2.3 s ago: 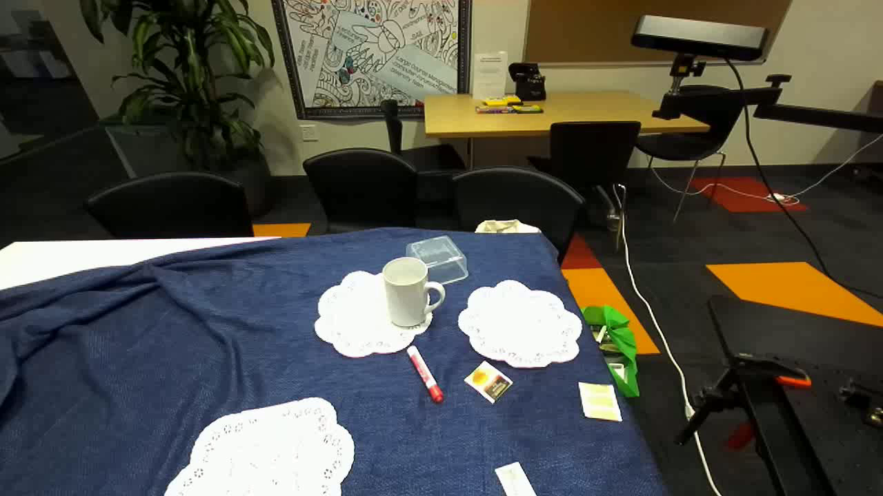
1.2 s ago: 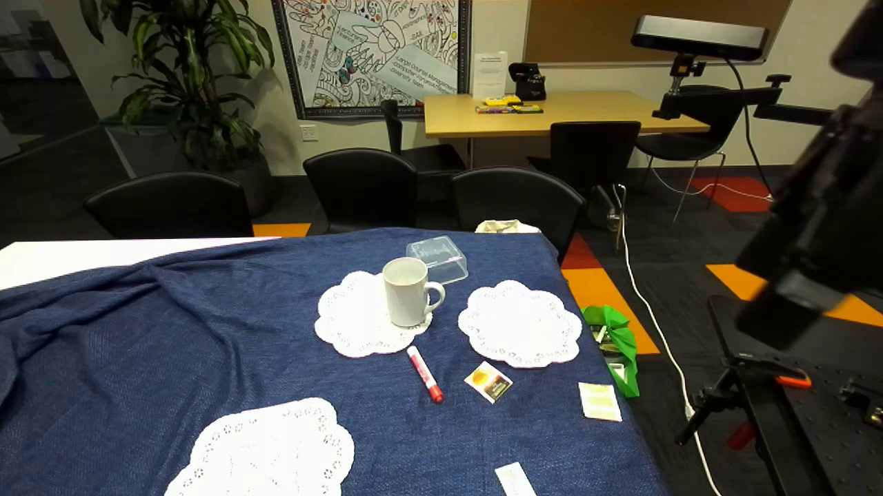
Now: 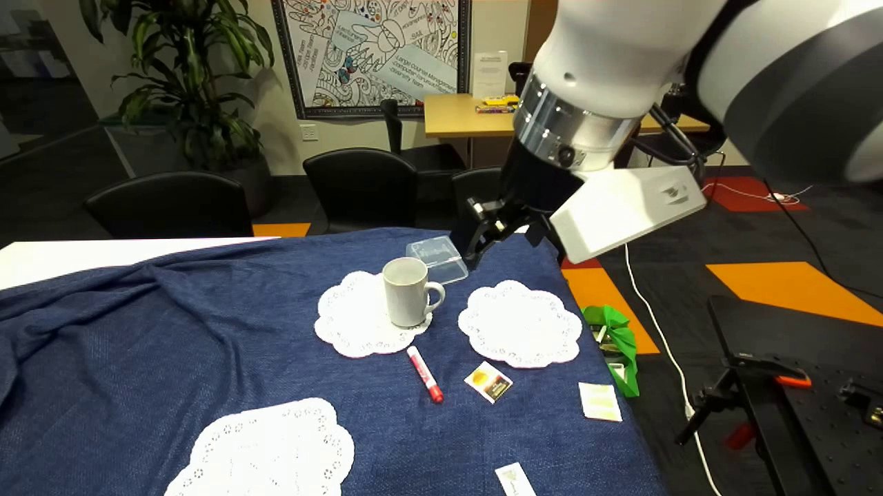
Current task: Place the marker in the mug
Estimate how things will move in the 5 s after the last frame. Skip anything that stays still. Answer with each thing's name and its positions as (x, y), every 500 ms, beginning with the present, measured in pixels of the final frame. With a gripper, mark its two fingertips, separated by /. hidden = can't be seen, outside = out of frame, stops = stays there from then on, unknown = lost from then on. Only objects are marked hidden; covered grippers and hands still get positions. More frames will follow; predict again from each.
red and white marker: (425, 373) (425, 373) (425, 373) (425, 373) (425, 373) (425, 373) (425, 373) (425, 373) (422, 370) (411, 359) (399, 332)
gripper: (525, 242)/(468, 264) (513, 261)/(457, 283) (505, 264)/(448, 277) (473, 299)/(418, 308) (454, 318)/(403, 328) (447, 337)/(399, 350) (442, 349)/(400, 361) (442, 357)/(404, 369) (429, 364)/(414, 369) (420, 363)/(410, 366) (399, 321)/(388, 324)

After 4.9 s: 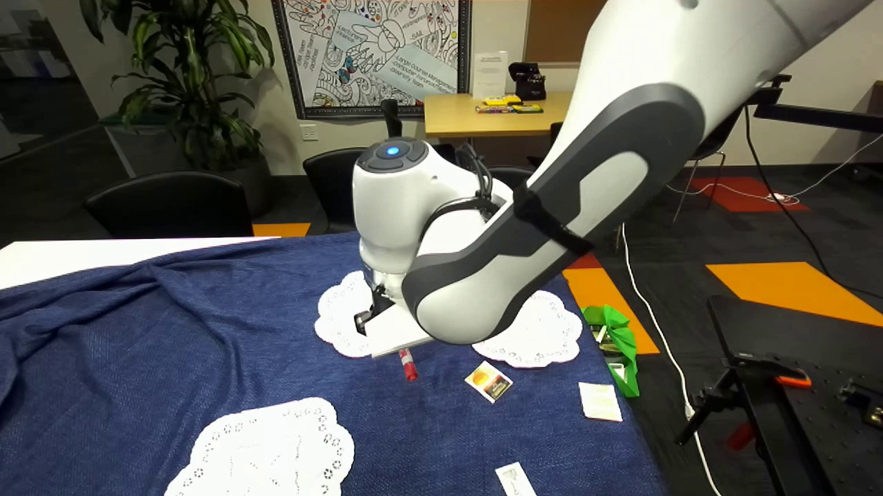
red and white marker: (403, 350) (389, 283) (388, 252) (397, 237) (410, 231) hidden hidden hidden hidden hidden hidden
gripper: (405, 338)/(394, 341) (391, 275)/(380, 278) (392, 244)/(381, 246) (403, 228)/(392, 229) (419, 204)/(409, 203) (439, 193)/(430, 192) (433, 201)/(424, 200) (421, 216)/(411, 216) (416, 236)/(407, 236) (420, 245)/(399, 244) (424, 242)/(380, 239)

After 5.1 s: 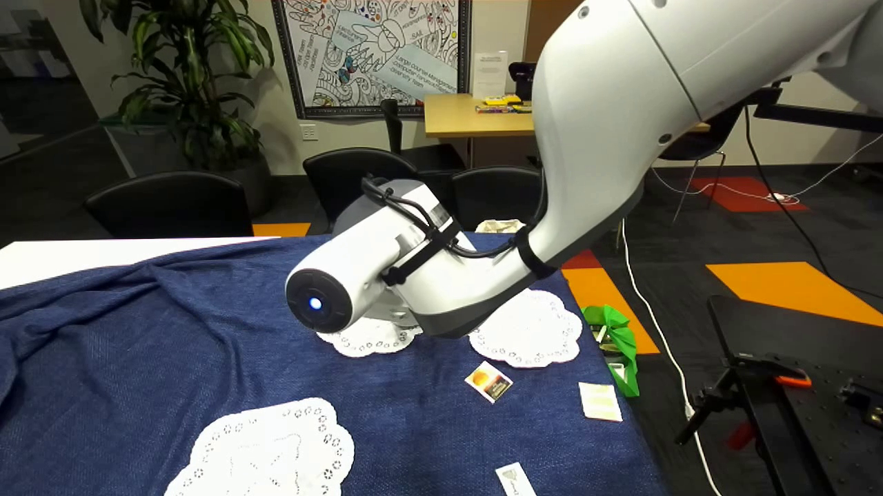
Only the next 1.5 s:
gripper: (420, 234)/(374, 229) (426, 180)/(375, 168) (468, 145)/(412, 124) (504, 125)/(446, 99)

